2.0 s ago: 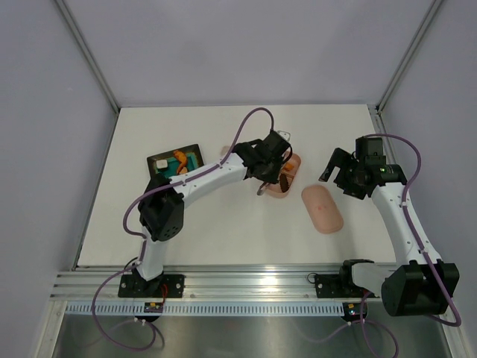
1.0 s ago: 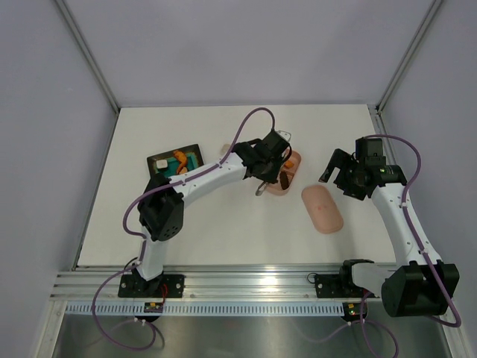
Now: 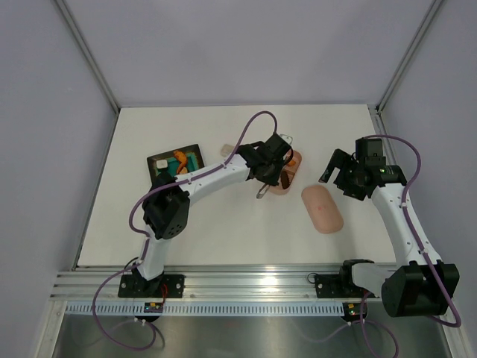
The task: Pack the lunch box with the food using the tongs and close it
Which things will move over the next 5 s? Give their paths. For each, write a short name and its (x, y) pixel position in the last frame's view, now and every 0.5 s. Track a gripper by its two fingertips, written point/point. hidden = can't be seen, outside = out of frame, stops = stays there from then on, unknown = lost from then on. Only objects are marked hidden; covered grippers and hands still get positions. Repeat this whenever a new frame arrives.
metal tongs: (274, 177) (273, 177) (272, 177) (272, 177) (273, 177) (271, 171) (234, 165) (176, 169) (165, 169) stops
robot's left gripper: (271, 181)/(275, 182) (272, 179)/(276, 180) (270, 181)/(274, 182) (270, 181)/(274, 183) (270, 182)/(274, 183) (269, 174)/(273, 175) (222, 164)/(226, 164) (172, 175)/(176, 174) (162, 179)/(173, 175) (157, 177)/(169, 173) (158, 176)/(170, 172)

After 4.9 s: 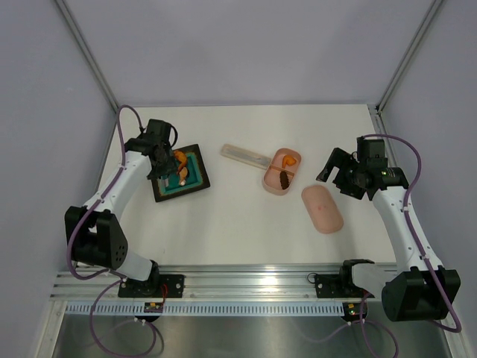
metal tongs: (164, 168) (165, 169) (162, 167) (194, 170) (227, 173) (254, 176) (260, 180) (261, 182) (260, 179) (252, 163) (234, 185)
white-topped sushi roll: hidden hidden hidden hidden hidden (268, 167) (273, 172) (272, 178) stops
robot's left gripper: (158, 176)/(170, 173) (159, 178)/(170, 174) (158, 177)/(167, 175) (170, 167)/(178, 166) (222, 182)/(230, 184) (249, 179)/(257, 181) (255, 183)/(263, 184) (253, 185)/(264, 187) (254, 184)/(264, 186) (247, 165)/(257, 167) (227, 188)/(237, 190)

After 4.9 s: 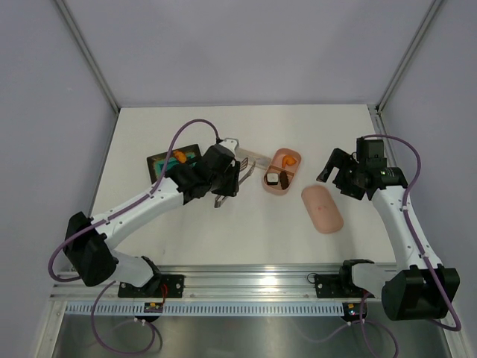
metal tongs: (234, 183) (233, 199) (232, 209) stops
pink patterned lid: (322, 209) (322, 209) (322, 209) (322, 209) (321, 212) (318, 201) (310, 196) (305, 195) (301, 195) (280, 181) (275, 171)
robot's left gripper: (229, 186)/(238, 188) (222, 202)/(234, 204) (216, 207)/(239, 209) (216, 179)/(241, 179) (219, 178)/(245, 179) (249, 203)/(272, 206) (271, 207)/(288, 210) (286, 207)/(297, 209) (290, 207)/(291, 207) (265, 196)/(266, 196) (245, 191)/(247, 192)
robot's right gripper: (318, 178)/(341, 190) (316, 180)/(339, 192) (307, 198)/(324, 202) (303, 209)/(313, 211) (308, 206)/(308, 206) (305, 190)/(305, 190) (298, 186)/(298, 186) (296, 184)/(296, 184) (292, 183)/(296, 185) (289, 177)/(304, 187) (287, 161)/(302, 175)

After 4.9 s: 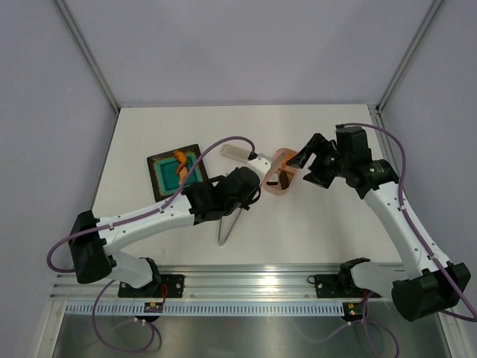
pink patterned lid: (274, 171) (283, 170) (281, 169) (278, 169) (281, 171) (279, 161) (281, 158) (284, 162) (285, 166) (287, 168) (287, 169)
robot's left gripper: (248, 189)/(249, 190) (249, 194)/(250, 195) (253, 191)/(254, 192) (254, 192)/(255, 193) (235, 177)/(259, 196) (197, 166)/(228, 175) (195, 176)/(225, 185) (189, 180)/(219, 188) (189, 182)/(219, 189) (189, 184)/(219, 191) (192, 187)/(221, 193)
robot's right gripper: (288, 163)/(304, 176) (279, 158)/(293, 172) (280, 160)/(289, 170) (283, 166)/(283, 167) (287, 168)/(287, 169) (292, 151)/(293, 152) (295, 143)/(295, 144) (296, 151)/(296, 152) (298, 155)/(298, 156) (298, 157)/(302, 163) (301, 156)/(311, 166)

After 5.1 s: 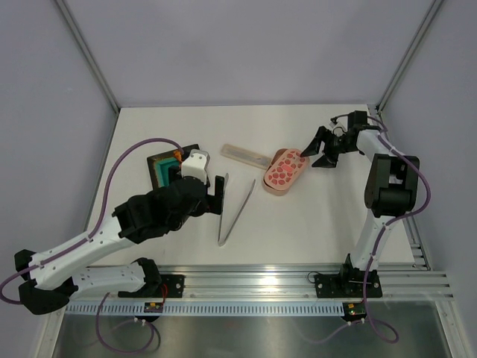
robot's left gripper: (194, 186)/(223, 193) (198, 186)/(227, 193) (196, 186)/(225, 192) (196, 187)/(225, 193) (199, 189)/(227, 195) (201, 189)/(230, 195) (208, 190)/(236, 196) stops
robot's right gripper: (301, 156)/(312, 165) (287, 165)/(296, 171) (297, 163)/(309, 171) (296, 159)/(309, 168) (286, 149)/(298, 157) (291, 157)/(303, 164) (300, 166)/(300, 166) (291, 171)/(291, 171) (292, 168)/(292, 168) (293, 156)/(293, 156) (291, 162)/(291, 162)

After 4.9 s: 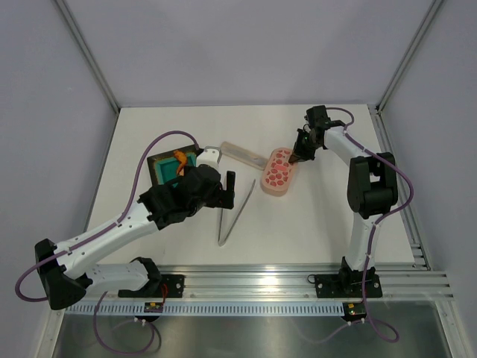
robot's right gripper: (290, 161)/(290, 161) (298, 156)/(298, 156) (305, 163)/(305, 163) (296, 163)/(296, 163) (301, 160)/(301, 160) (288, 155)/(288, 155) (286, 166)/(286, 166) (288, 172)/(288, 172) (287, 164)/(287, 164) (280, 157)/(280, 157) (278, 150)/(279, 150)

